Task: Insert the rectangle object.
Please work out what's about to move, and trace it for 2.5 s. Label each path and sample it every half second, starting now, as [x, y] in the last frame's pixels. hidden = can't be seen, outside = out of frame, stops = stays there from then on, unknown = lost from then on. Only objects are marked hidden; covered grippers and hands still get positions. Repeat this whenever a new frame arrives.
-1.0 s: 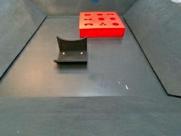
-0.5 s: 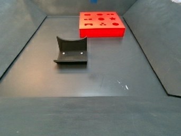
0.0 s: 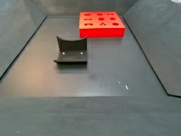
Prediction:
blue rectangular peg: hidden [85, 1] [87, 5] [87, 6] stops

